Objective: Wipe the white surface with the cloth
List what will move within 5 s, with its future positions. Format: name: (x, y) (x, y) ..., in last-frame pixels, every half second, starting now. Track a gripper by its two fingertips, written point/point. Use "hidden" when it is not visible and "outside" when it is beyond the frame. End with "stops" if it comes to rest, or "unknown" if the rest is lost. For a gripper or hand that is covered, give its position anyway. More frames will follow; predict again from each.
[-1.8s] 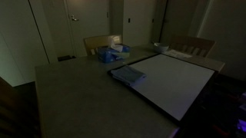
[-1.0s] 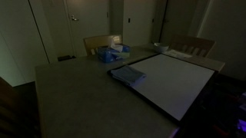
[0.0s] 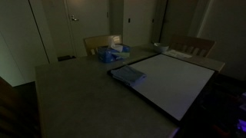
gripper: outside outside outside (127, 34)/(110, 42) (127, 50)/(112, 59) (127, 50)/(111, 58) (132, 61)/(118, 71) (126, 71)/(112, 78) stops

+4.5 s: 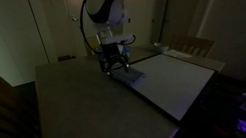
blue cloth: (128, 75) (128, 75) (128, 75) (128, 75) (128, 75) (128, 75) (128, 75) (128, 75) (129, 75) (129, 76) (134, 76)
gripper: (127, 73)/(113, 79) (127, 73)/(113, 79) (126, 70)/(113, 76) (129, 68)/(119, 71) (130, 68)/(121, 71) (134, 70)/(124, 73) (133, 69)/(123, 72) (132, 69)/(119, 75) (133, 71)/(121, 75) (134, 73)/(123, 74) (135, 73)/(131, 73)

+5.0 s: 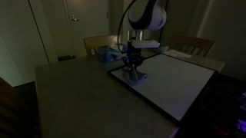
blue cloth: (134, 76) (136, 75) (139, 74) (143, 72) (144, 72) (146, 70) (149, 69) (153, 67) (157, 66) (162, 64) (165, 64)
gripper: (135, 73)/(131, 73) (134, 73)/(133, 73) (135, 72)/(134, 73) (141, 70)/(140, 71) (142, 70)/(141, 70) (143, 69)/(142, 69) (147, 67)/(145, 67) (150, 65)/(149, 66) (154, 64)/(153, 65) (160, 63)/(159, 63) (162, 62)/(162, 62)

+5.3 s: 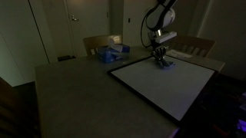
blue cloth: (165, 64) (168, 62) (172, 60) (173, 60) (175, 59) (175, 59) (177, 59) (182, 60) (183, 62) (181, 63) (180, 64)
gripper: (163, 62)/(162, 62) (165, 61)/(164, 61) (169, 59)/(168, 60) (170, 58)/(170, 59) (172, 58)/(171, 58) (172, 58)/(172, 58) (174, 58)/(173, 58) (179, 59)/(178, 60) (180, 60)/(179, 61) (177, 62)/(176, 62) (177, 62)/(176, 63)

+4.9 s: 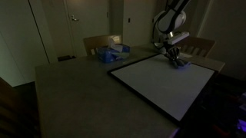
blue cloth: (181, 64) (178, 64) (170, 65) (166, 68) (166, 70) (166, 70) (165, 72) (161, 78) (155, 82) (146, 84) (140, 84)
gripper: (177, 62)/(176, 63) (175, 62)/(174, 63) (166, 63)/(165, 64) (161, 67)/(161, 67) (161, 68)/(161, 68) (162, 67)/(161, 68) (159, 69)/(159, 70) (155, 76)/(154, 77) (150, 80)/(149, 81) (140, 81)/(140, 82) (135, 81)/(134, 82)

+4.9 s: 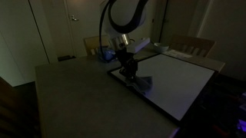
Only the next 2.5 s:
blue cloth: (140, 84) (139, 84) (142, 91) (152, 97) stops
gripper: (135, 81)/(134, 82) (135, 80)/(134, 81) (135, 87)/(135, 88) (145, 91)/(144, 93) stops

